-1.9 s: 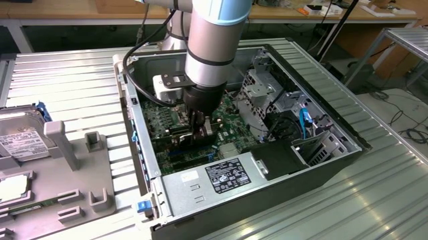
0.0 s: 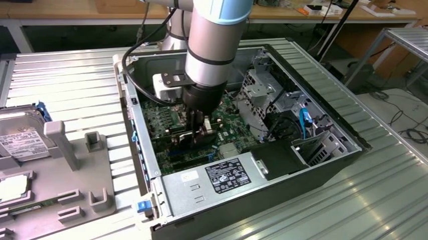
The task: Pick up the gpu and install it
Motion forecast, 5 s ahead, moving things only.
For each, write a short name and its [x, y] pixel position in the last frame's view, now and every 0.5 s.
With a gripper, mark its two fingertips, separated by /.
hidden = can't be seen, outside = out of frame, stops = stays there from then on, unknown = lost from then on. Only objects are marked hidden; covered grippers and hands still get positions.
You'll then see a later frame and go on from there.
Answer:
gripper: [190, 130]/[195, 145] [190, 128]/[195, 142] [191, 125]/[196, 140] [191, 127]/[195, 138] [193, 131]/[193, 133] [193, 132]/[193, 132] [193, 131]/[193, 131] [193, 131]/[193, 131] [193, 130]/[193, 130] [189, 131]/[189, 131] [184, 130]/[184, 130]

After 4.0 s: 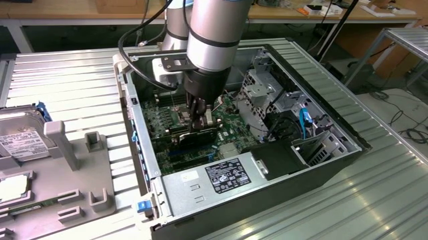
gripper: [193, 130]/[193, 130] [189, 131]/[189, 131] [184, 130]/[184, 130] [179, 130]/[179, 130] [170, 131]/[170, 131] [164, 132]/[164, 132] [156, 132]/[156, 132] [152, 132]/[152, 132] stops

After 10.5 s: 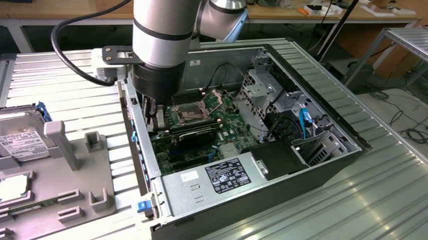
gripper: [150, 132]/[150, 132] [150, 133]/[150, 133] [150, 132]/[150, 132] [149, 132]/[149, 132] [149, 130]/[149, 131] [150, 130]/[150, 130] [155, 129]/[155, 129] [159, 128]/[159, 128] [166, 127]/[166, 127] [170, 127]/[170, 127] [174, 127]/[174, 127]

